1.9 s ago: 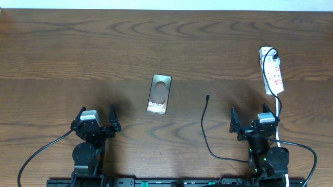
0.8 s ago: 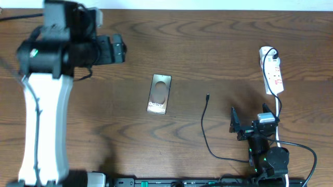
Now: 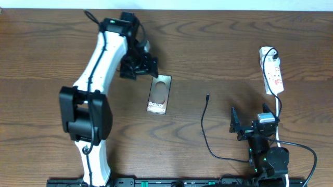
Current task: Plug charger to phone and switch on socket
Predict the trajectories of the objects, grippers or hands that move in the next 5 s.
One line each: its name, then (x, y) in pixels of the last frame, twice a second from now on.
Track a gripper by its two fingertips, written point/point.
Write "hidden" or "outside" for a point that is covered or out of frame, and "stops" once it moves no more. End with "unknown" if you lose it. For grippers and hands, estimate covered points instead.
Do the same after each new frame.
Galaxy smartphone: (159, 94) (159, 94) (159, 94) (159, 94) (159, 94) (158, 94) (160, 95) (163, 95) (166, 95) (168, 95) (169, 96)
robot's left gripper: (136, 77)/(157, 76) (149, 84)/(171, 87) (147, 90)/(168, 92) (149, 94)/(170, 98) (151, 91)/(170, 92) (150, 92)/(169, 94) (152, 92)/(168, 94) (153, 89)/(169, 89) (158, 93)/(174, 90) (162, 94)/(178, 91) (163, 94)/(178, 91)
robot's right gripper: (233, 108)/(261, 105) (233, 108)/(261, 104) (233, 108)/(261, 105) (233, 108)/(261, 105) (233, 108)/(261, 105) (231, 109)/(259, 105) (229, 111)/(256, 106) (211, 94)/(232, 85) (181, 99)/(194, 94) (162, 104)/(170, 101) (168, 98)/(170, 98)

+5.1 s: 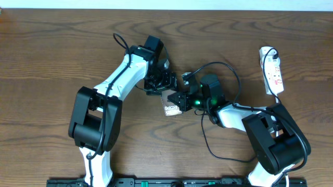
Galaxy smartphone: (170, 96) (173, 85) (187, 64) (187, 61) (190, 58) (190, 60) (191, 62) (191, 65) (186, 65) (162, 65) (152, 67)
robot's left gripper: (163, 94)/(179, 90) (163, 81)/(179, 78) (176, 54)/(186, 56) (183, 54)/(191, 57) (191, 51)/(194, 53) (192, 56)/(193, 56) (193, 59)/(194, 59) (197, 64)/(199, 65) (194, 63)/(194, 64) (159, 61)/(160, 61) (154, 63)/(154, 63)
robot's right gripper: (169, 98)/(169, 98) (174, 84)/(174, 84) (187, 68)/(187, 68) (186, 66)/(186, 66) (185, 63)/(185, 63) (184, 68)/(184, 68) (185, 71)/(185, 71) (185, 74)/(184, 74) (184, 77)/(180, 72) (184, 74)/(183, 75) (185, 85)/(197, 92)

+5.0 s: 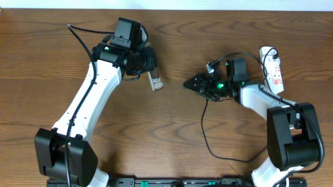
Galaxy smartphone: (152, 67) (152, 68) (151, 70) (151, 70) (151, 70) (151, 70) (151, 70) (151, 70) (152, 64) (157, 52) (163, 41)
black charger cable: (229, 159) (229, 159) (229, 159) (229, 159) (234, 164) (234, 164) (234, 164) (234, 164) (233, 162) (227, 156) (221, 149)
robot's left gripper: (154, 63)/(154, 63) (153, 64)/(154, 64) (153, 67)/(154, 67) (153, 67)/(154, 67) (153, 67)/(154, 67) (153, 67)/(154, 67) (153, 67)/(154, 67) (153, 67)/(153, 67) (154, 59)/(155, 59) (158, 38)/(159, 38) (171, 37)/(171, 37)
robot's right gripper: (185, 85)/(197, 92) (193, 79)/(219, 78) (203, 96)/(209, 97) (206, 103)/(209, 103) (217, 107)/(225, 107) (219, 104)/(221, 105) (218, 105)/(221, 105) (219, 106)/(219, 106) (210, 102)/(210, 102) (195, 92)/(195, 92) (184, 90)/(184, 90)

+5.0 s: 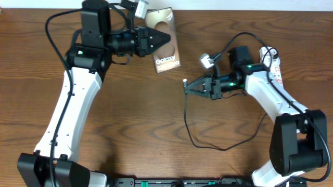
Galaxy smartphone: (163, 41) (169, 36) (175, 33) (175, 36) (170, 37) (169, 38) (169, 39) (171, 39) stops
black charger cable: (221, 149) (217, 143) (213, 138) stops
robot's left gripper: (171, 37)/(171, 37) (178, 31)/(178, 31) (181, 29)/(182, 29) (182, 32)/(182, 32) (175, 34)/(176, 34) (173, 32)/(174, 32) (175, 36)/(175, 35) (177, 34)/(177, 34) stops
robot's right gripper: (184, 90)/(184, 90) (182, 87)/(182, 87) (181, 84)/(181, 84) (181, 81)/(181, 81) stops

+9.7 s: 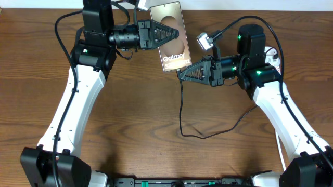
Galaxy smartphone: (171, 36) (170, 36) (171, 37) (179, 44) (179, 43) (178, 42) (177, 41) (169, 40) (147, 47) (125, 55) (120, 56)
black charger cable: (212, 136) (212, 135) (212, 135) (212, 136) (212, 136) (212, 136) (209, 136) (206, 137) (206, 137) (206, 137) (217, 139)
robot's left gripper: (178, 34)/(178, 34) (178, 34)/(178, 34) (181, 37)/(181, 37) (186, 41)/(186, 42) (186, 40)/(186, 40) (186, 39)/(186, 39) (185, 38)/(186, 38) (166, 30)/(166, 30) (128, 42)/(129, 42) (123, 52)/(124, 52) (123, 52)/(124, 52)
robot's right gripper: (181, 75)/(181, 75) (181, 75)/(181, 75) (181, 74)/(180, 72) (182, 75)/(180, 70) (184, 85)/(180, 78) (181, 85)/(179, 81) (180, 83)/(180, 83) (177, 83)/(178, 79) (160, 82)/(170, 76) (152, 92)/(162, 87) (193, 111)/(202, 108)

